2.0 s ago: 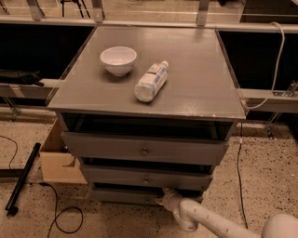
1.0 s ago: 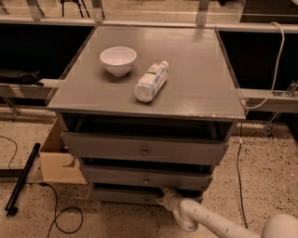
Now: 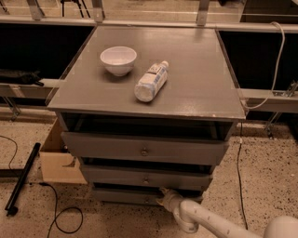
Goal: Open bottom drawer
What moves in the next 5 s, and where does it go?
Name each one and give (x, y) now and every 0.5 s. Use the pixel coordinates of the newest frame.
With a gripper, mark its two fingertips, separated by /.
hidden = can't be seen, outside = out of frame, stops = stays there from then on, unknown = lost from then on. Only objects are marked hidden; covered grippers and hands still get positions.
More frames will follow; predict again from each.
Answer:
robot gripper: (160, 188)/(156, 200) (161, 190)/(158, 200) (163, 192)/(161, 200) (164, 193)/(162, 202) (165, 194)/(162, 203) (165, 194)/(162, 203) (165, 194)/(162, 203) (167, 194)/(162, 209) (167, 194)/(163, 203) stops

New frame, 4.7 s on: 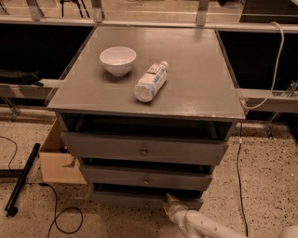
robot gripper: (167, 194)/(163, 203) (167, 197)/(164, 205) (167, 199)/(165, 208) (167, 199)/(165, 208) (167, 199)/(165, 208) (170, 196)/(164, 216) (172, 193)/(163, 224) (174, 190)/(162, 228) (174, 188)/(162, 225) (173, 189)/(162, 222) (171, 190)/(162, 218)

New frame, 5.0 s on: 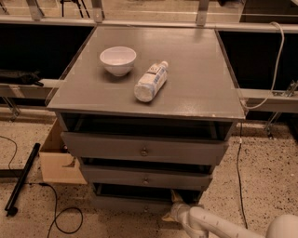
robot gripper: (171, 190)/(162, 218) (169, 193)/(163, 213) (168, 197)/(163, 213) (168, 201)/(163, 215) (168, 203)/(163, 218) (168, 206)/(164, 220) stops

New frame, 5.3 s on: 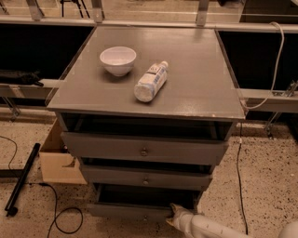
gray wooden drawer: (146, 204) (146, 206) (146, 209) stops
robot gripper: (170, 204)/(166, 219) (171, 208)/(167, 223) (172, 215)/(167, 230) (172, 215)/(168, 230) (172, 215)/(168, 231) (173, 213)/(168, 235) (176, 209)/(169, 236) (173, 215)/(169, 233) (174, 218)/(170, 232) stops

